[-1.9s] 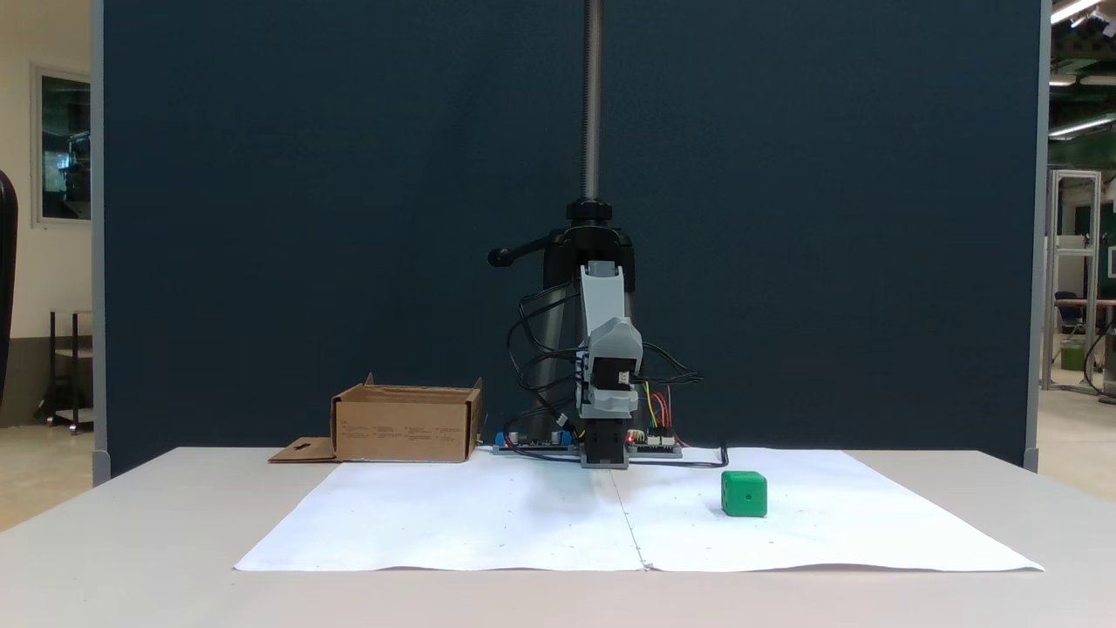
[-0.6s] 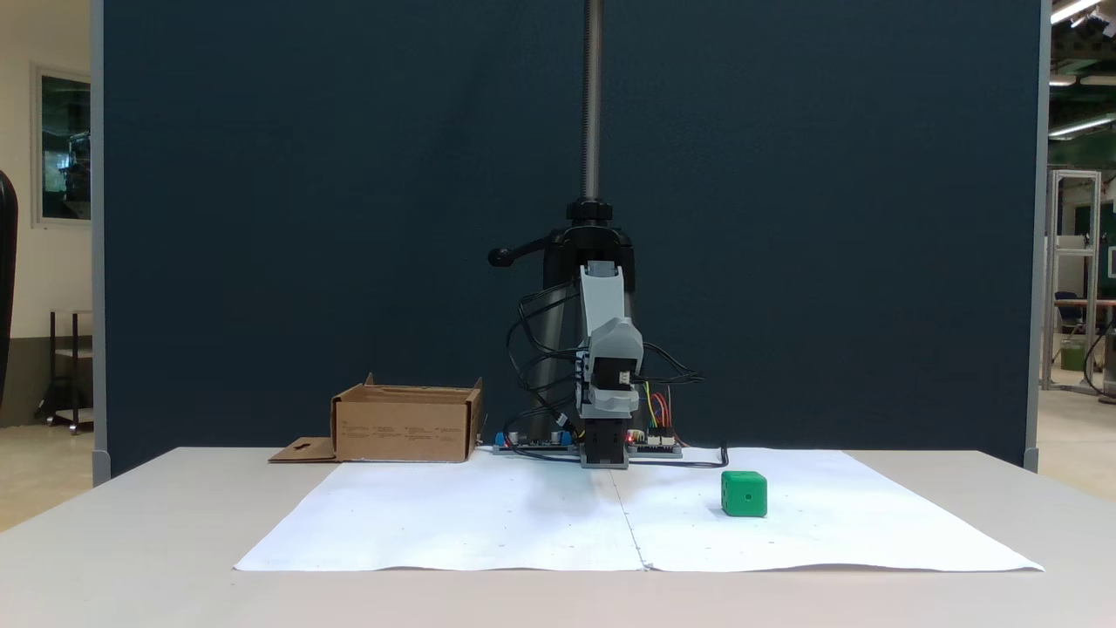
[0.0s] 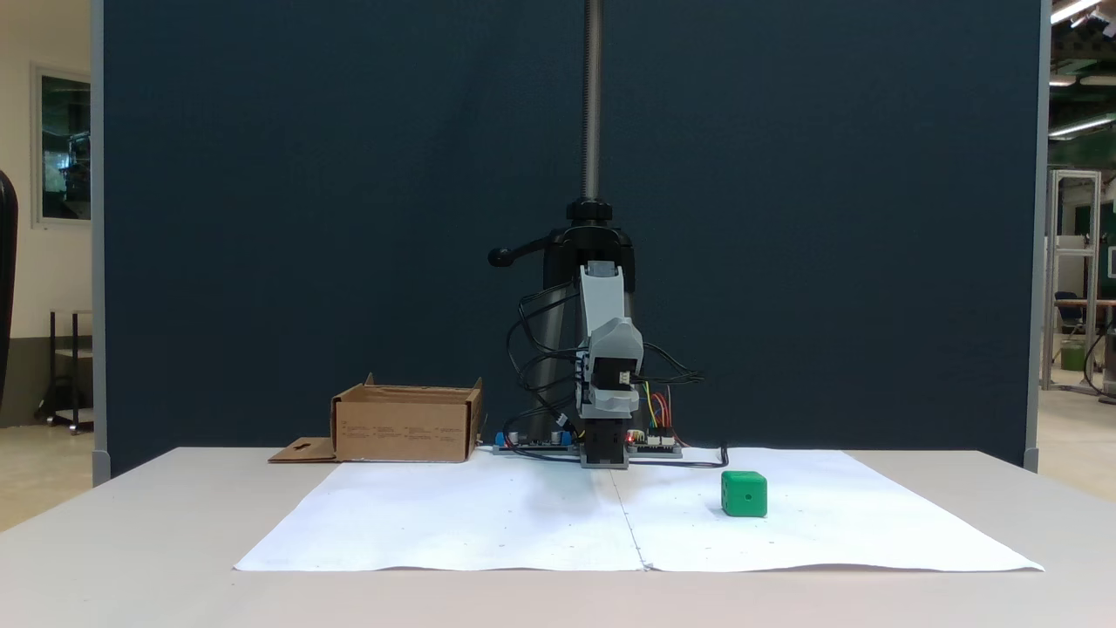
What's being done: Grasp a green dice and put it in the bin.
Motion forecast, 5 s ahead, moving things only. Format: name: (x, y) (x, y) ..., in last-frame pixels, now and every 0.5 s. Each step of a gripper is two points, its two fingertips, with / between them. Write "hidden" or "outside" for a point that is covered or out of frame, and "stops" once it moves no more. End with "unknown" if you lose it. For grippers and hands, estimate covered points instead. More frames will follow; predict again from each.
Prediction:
gripper: (625, 311)/(627, 370) (626, 312)/(628, 368) (633, 327)/(631, 382) (647, 333)/(643, 373) (676, 380)/(671, 393) (744, 401)/(731, 407) (764, 430)/(749, 432) (775, 457)/(758, 454) (772, 470)/(761, 464) (786, 489)/(772, 482) (782, 510)/(769, 499)

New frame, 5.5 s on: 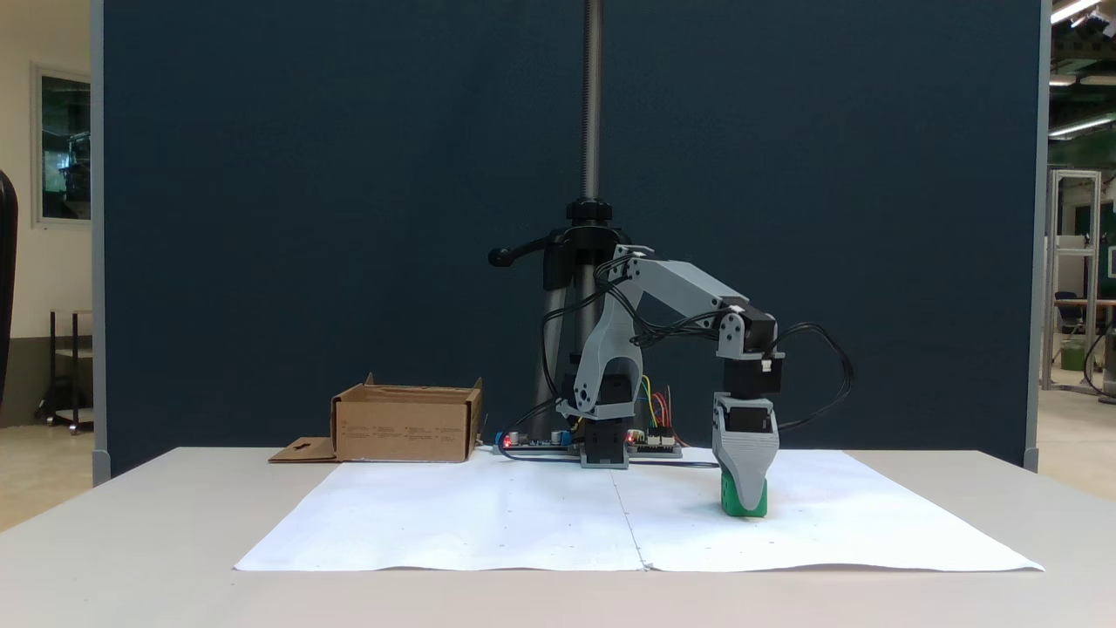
green dice: (745, 494) (745, 494) (745, 494) (745, 495) (745, 495) (732, 494) (633, 426) (530, 381) (451, 335) (397, 333) (399, 345)
gripper: (780, 515)/(767, 503) (780, 521)/(768, 509) (779, 526)/(768, 515) (775, 528)/(767, 519) (776, 527)/(769, 520) (762, 523)/(759, 517) (628, 442)/(646, 448) (497, 379)/(519, 394) (408, 331)/(430, 349) (349, 314)/(368, 330) (368, 349)/(389, 359)

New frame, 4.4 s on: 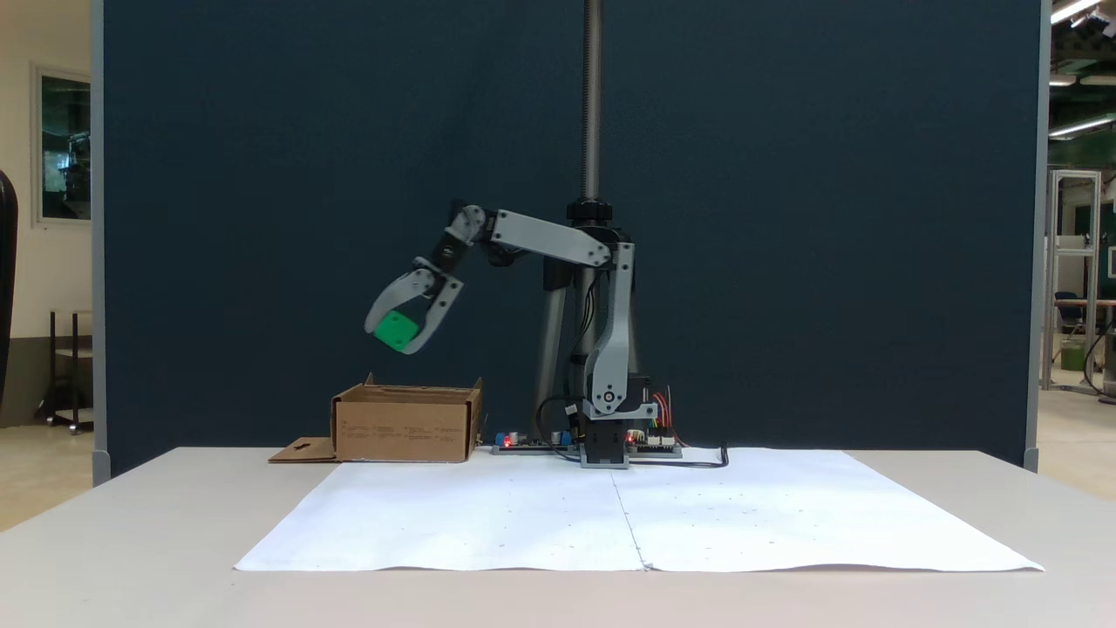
gripper: (360, 305)/(379, 322) (361, 339)/(381, 351) (377, 364)/(402, 372) (351, 354)/(391, 370) (334, 234)/(366, 278) (498, 252)/(516, 303) (617, 368)/(616, 407) (625, 441)/(622, 475) (625, 420)/(623, 466) (624, 340)/(625, 399) (623, 309)/(625, 367)

